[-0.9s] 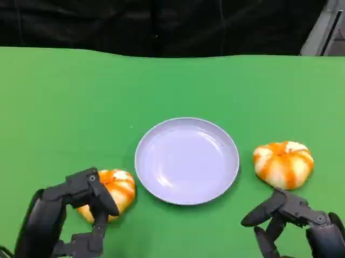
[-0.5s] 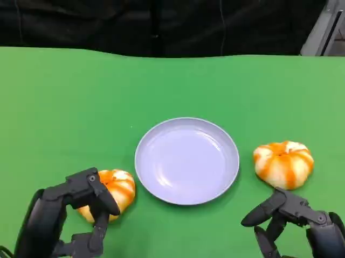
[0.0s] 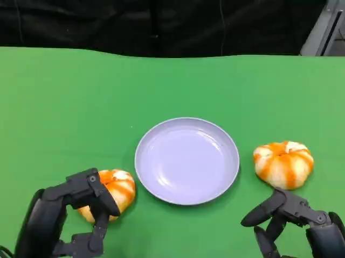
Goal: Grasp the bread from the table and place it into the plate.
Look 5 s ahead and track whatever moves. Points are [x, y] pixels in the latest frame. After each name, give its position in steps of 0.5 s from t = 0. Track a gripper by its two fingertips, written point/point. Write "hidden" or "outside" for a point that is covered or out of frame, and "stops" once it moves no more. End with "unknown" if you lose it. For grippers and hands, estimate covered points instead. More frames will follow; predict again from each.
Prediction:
orange-striped bread bun: [105, 196] [105, 196] [105, 196] [105, 196] [106, 193] [113, 180] [133, 162] [174, 144] [180, 146] [169, 160] [169, 160]
left gripper: [105, 210]/[119, 215] [125, 215]/[128, 166] [117, 221]/[123, 157] [112, 223]/[119, 160] [110, 216]/[119, 173] [116, 202]/[123, 166] [132, 187]/[143, 150] [169, 167]/[184, 132] [177, 171]/[194, 128] [169, 187]/[180, 134] [153, 204]/[155, 130]
right gripper: [256, 227]/[241, 224] [252, 229]/[238, 226] [249, 231]/[235, 228] [247, 231]/[233, 228] [247, 233]/[233, 229] [247, 232]/[233, 228] [246, 232]/[232, 228] [244, 235]/[230, 231] [240, 238]/[226, 234] [240, 236]/[226, 233] [240, 234]/[226, 231]

